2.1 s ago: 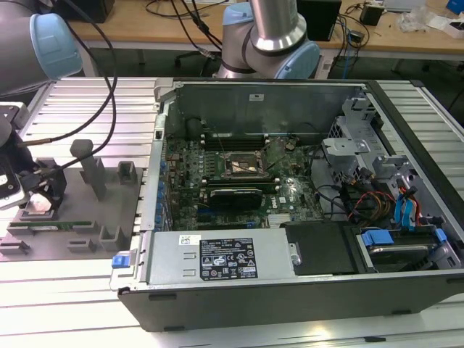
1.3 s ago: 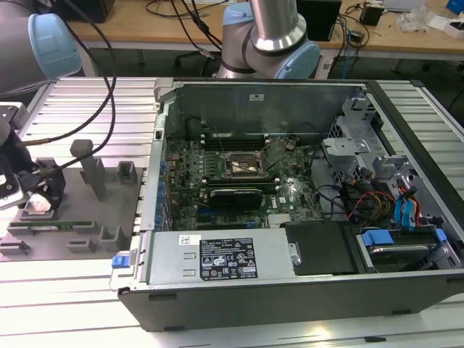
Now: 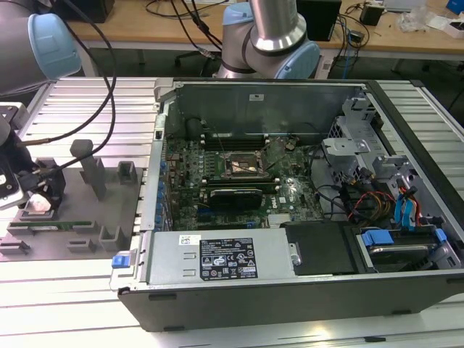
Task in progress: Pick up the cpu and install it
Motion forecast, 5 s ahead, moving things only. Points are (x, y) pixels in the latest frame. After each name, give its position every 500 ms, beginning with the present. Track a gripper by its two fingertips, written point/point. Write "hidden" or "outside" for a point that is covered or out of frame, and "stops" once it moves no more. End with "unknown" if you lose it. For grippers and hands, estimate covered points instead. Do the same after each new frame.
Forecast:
silver square CPU: (38, 204) (38, 204) (37, 203) (36, 202) (35, 201) (34, 200) (31, 197) (27, 192) (24, 188) (20, 184) (15, 177)
gripper: (57, 205)/(27, 205) (57, 205)/(26, 206) (54, 205)/(28, 206) (53, 206)/(28, 206) (52, 205)/(28, 206) (51, 203)/(26, 204) (48, 200)/(23, 201) (45, 196)/(20, 196) (42, 192)/(16, 192) (40, 188)/(13, 188) (36, 183)/(9, 183)

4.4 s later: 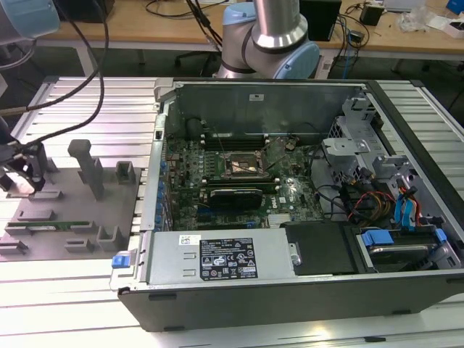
silver square CPU: (21, 185) (16, 179) (11, 172) (6, 166) (1, 160) hidden hidden hidden hidden hidden hidden
gripper: (40, 188)/(13, 189) (37, 184)/(10, 184) (32, 177)/(4, 178) (27, 171)/outside (20, 161)/outside (15, 153)/outside (9, 145)/outside (4, 137)/outside outside outside outside

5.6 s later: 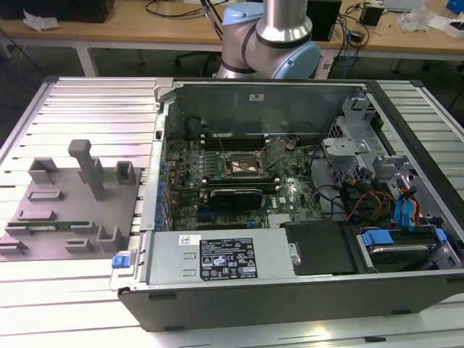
silver square CPU: hidden hidden hidden hidden hidden (0, 46) (29, 46) (55, 46) (86, 47) (115, 47) (143, 48)
gripper: outside outside outside outside outside (25, 51)/outside (51, 51)/(10, 51) (80, 52)/(39, 51) (109, 52)/(69, 52) (138, 52)/(99, 52) (161, 53)/(122, 52)

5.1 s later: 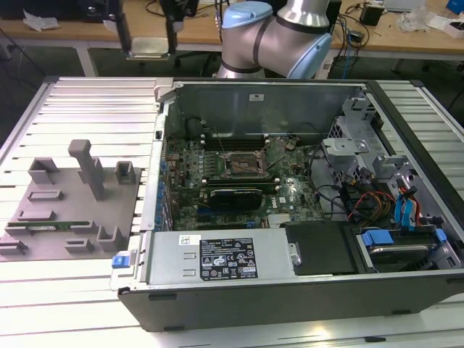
silver square CPU: (149, 48) (171, 50) (194, 54) (220, 66) (232, 74) (239, 80) (239, 85) (239, 91) (239, 96) (239, 101) (239, 103)
gripper: (167, 53)/(128, 53) (191, 53)/(152, 53) (209, 58)/(172, 58) (235, 69)/(200, 69) (250, 78)/(216, 78) (255, 85)/(221, 84) (255, 91)/(222, 90) (254, 95)/(222, 95) (253, 100)/(222, 100) (252, 105)/(222, 105) (252, 107)/(223, 107)

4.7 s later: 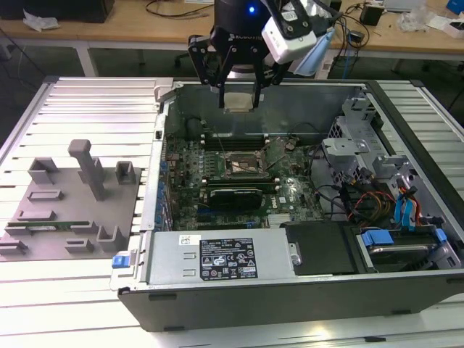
silver square CPU: (239, 102) (239, 104) (241, 108) (244, 114) (246, 119) (248, 124) (249, 129) (249, 135) (248, 141) (248, 146) (247, 146)
gripper: (252, 106)/(223, 106) (252, 109)/(224, 109) (254, 112)/(226, 112) (257, 117)/(230, 117) (259, 121)/(232, 121) (260, 127)/(235, 128) (261, 133)/(235, 133) (260, 138)/(235, 138) (260, 144)/(235, 144) (259, 149)/(235, 149) (257, 147)/(234, 148)

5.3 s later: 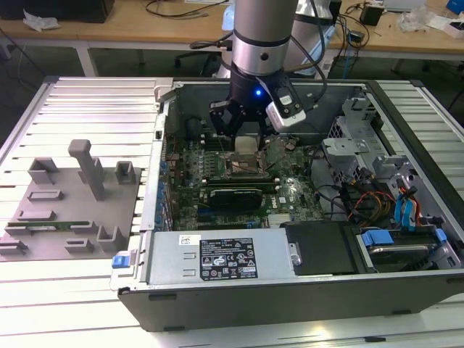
gripper: (257, 149)/(234, 149) (256, 149)/(233, 149) (255, 147)/(233, 147) (255, 145)/(233, 145) (255, 144)/(232, 144) (255, 143)/(232, 143) (254, 141)/(232, 141) (254, 139)/(232, 140) stops

